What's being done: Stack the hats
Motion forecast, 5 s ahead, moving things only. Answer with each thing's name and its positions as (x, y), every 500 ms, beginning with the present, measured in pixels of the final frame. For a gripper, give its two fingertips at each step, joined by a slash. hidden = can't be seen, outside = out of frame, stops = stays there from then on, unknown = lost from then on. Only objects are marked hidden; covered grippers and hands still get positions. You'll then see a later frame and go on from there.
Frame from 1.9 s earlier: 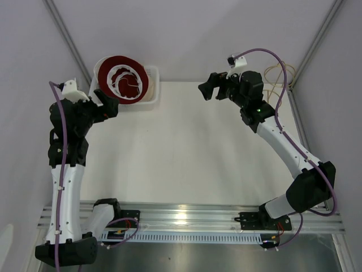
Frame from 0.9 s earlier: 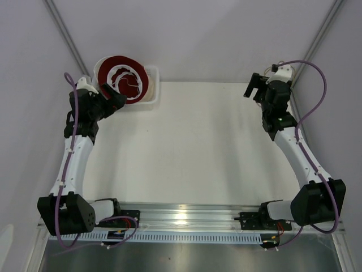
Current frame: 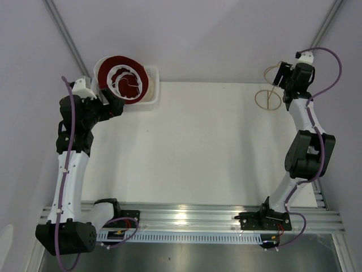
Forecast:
gold wire hat stand: (274, 86) (274, 86) (259, 95) (219, 122) (194, 150) stops
dark red bucket hat: (123, 80) (123, 80) (123, 80) (123, 80) (123, 80) (123, 80) (123, 80) (123, 80) (123, 80) (127, 78) (131, 74)
robot's left gripper: (105, 105)/(123, 101) (106, 107)/(124, 103) (104, 107)/(123, 103) (104, 107)/(123, 104) (108, 107)/(125, 104) (108, 108)/(126, 105) (98, 99)/(112, 88) (103, 96)/(114, 86) (105, 89)/(112, 83) (109, 82)/(109, 82) (126, 57)/(126, 57)
robot's right gripper: (279, 77)/(294, 80) (279, 75)/(289, 76) (279, 79)/(279, 79) (212, 108)/(212, 108) (198, 143)/(198, 143) (202, 147)/(218, 133) (231, 90)/(251, 91) (228, 90)/(246, 89) (226, 91)/(243, 92) (223, 90)/(239, 91) (224, 90)/(240, 93)

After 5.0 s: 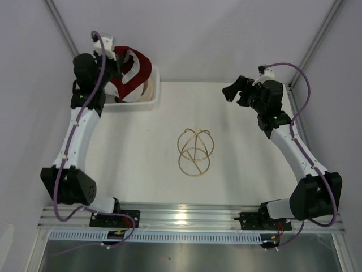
dark red bucket hat: (129, 73) (172, 105) (198, 127) (199, 130) (200, 142) (200, 162) (204, 176) (207, 183) (201, 167) (191, 145) (189, 136)
robot's left gripper: (123, 58)/(123, 58) (161, 78)/(161, 78) (187, 100)/(187, 100) (191, 116)/(191, 116) (198, 138)/(198, 138) (209, 168)/(209, 168) (217, 196)/(217, 196) (222, 204)/(222, 205) (213, 186)/(213, 186) (207, 160)/(207, 160) (203, 150)/(214, 163)
robot's right gripper: (224, 90)/(240, 93) (230, 99)/(245, 105) (232, 100)/(247, 105) (231, 105)/(247, 111) (232, 119)/(247, 127) (240, 129)/(255, 138) (240, 134)/(255, 143) (239, 135)/(254, 144) (237, 135)/(252, 143) (238, 131)/(253, 139) (237, 121)/(253, 129)

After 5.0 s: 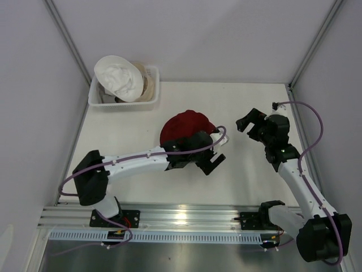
dark red bucket hat: (189, 136) (189, 136) (189, 136) (189, 136) (189, 136) (189, 136) (189, 136) (188, 138) (189, 142) (191, 151) (192, 154)
white bucket hat: (119, 79) (119, 79) (119, 79) (119, 79) (120, 78) (133, 77) (180, 88) (189, 105) (193, 122) (194, 141) (195, 148)
robot's left gripper: (203, 151)/(215, 166) (184, 112)/(202, 123) (118, 92)/(133, 83) (103, 89)/(113, 79) (105, 80)/(105, 80) (128, 67)/(128, 67) (168, 78)/(168, 78) (180, 96)/(180, 96) (184, 129)/(184, 129) (189, 166)/(189, 166) (198, 177)/(198, 177)
robot's right gripper: (238, 121)/(254, 129) (238, 117)/(254, 123) (221, 110)/(238, 113) (220, 104)/(237, 107) (220, 96)/(238, 100) (222, 96)/(239, 100) (233, 100)/(251, 104) (230, 106)/(247, 111) (223, 107)/(236, 115) (222, 114)/(233, 124) (226, 124)/(238, 135)

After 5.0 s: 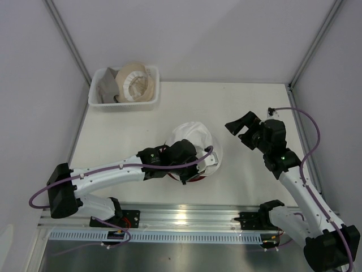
robot's left gripper: (199, 177)/(199, 177) (207, 172)/(207, 172) (211, 169)/(211, 169) (214, 168)/(214, 168) (208, 157)/(217, 168) (159, 136)/(175, 135) (155, 152)/(163, 148) (163, 150)/(170, 146) (168, 149)/(168, 149) (171, 152)/(171, 152) (172, 151)/(172, 151)
robot's right gripper: (227, 125)/(239, 135) (229, 136)/(241, 144) (225, 138)/(233, 145) (223, 142)/(224, 144) (225, 146)/(225, 146) (223, 151)/(223, 151) (222, 151)/(222, 151) (221, 151)/(221, 151) (222, 150)/(222, 150) (221, 150)/(221, 150) (222, 147)/(222, 147)

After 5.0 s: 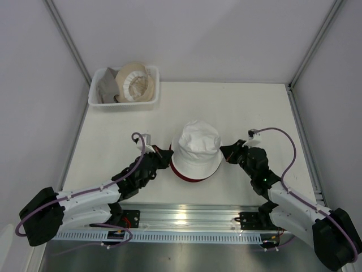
dark red bucket hat: (195, 154) (198, 148) (199, 145) stops
white bucket hat: (197, 150) (199, 143) (200, 140) stops
beige bucket hat: (135, 83) (135, 83) (135, 83) (135, 83) (135, 83) (135, 83) (138, 81) (162, 43) (223, 85) (222, 112) (204, 116)
robot's left gripper: (172, 151)/(172, 151) (176, 146)/(176, 146) (174, 139)/(174, 139) (121, 94)/(139, 86) (136, 81)/(153, 78) (146, 88)/(152, 87) (147, 80)/(147, 80) (150, 30)/(150, 30) (221, 61)/(221, 61) (215, 101)/(215, 101) (186, 115)/(186, 115)
robot's right gripper: (222, 147)/(222, 147) (222, 137)/(223, 137) (226, 128)/(237, 131) (239, 112)/(257, 118) (238, 115)/(255, 121) (241, 109)/(259, 116) (241, 108)/(259, 115) (246, 106)/(262, 113) (252, 120)/(260, 131) (259, 124)/(267, 136) (249, 124)/(259, 136)

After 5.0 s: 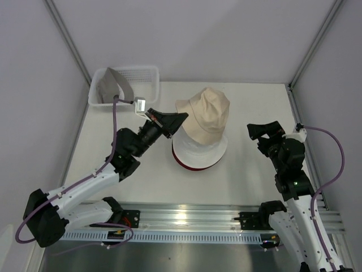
beige bucket hat: (204, 116) (198, 134) (193, 136) (194, 137) (194, 137) (194, 137) (195, 136) (197, 137) (197, 140) (195, 137) (193, 134)
robot's left gripper: (187, 113)/(187, 113) (178, 138)/(178, 138) (170, 143)/(170, 143) (171, 146)/(171, 146) (171, 146)/(171, 146) (172, 146)/(172, 146) (170, 145)/(170, 145) (171, 139)/(171, 139) (174, 143)/(174, 143) (149, 131)/(157, 128) (162, 123)/(167, 120)
robot's right gripper: (249, 124)/(259, 137) (240, 126)/(249, 136) (231, 126)/(242, 134) (217, 126)/(228, 131) (218, 124)/(226, 127) (217, 126)/(221, 128) (223, 131)/(223, 131) (228, 134)/(228, 134) (226, 140)/(226, 140) (222, 125)/(222, 125) (214, 120)/(214, 120)

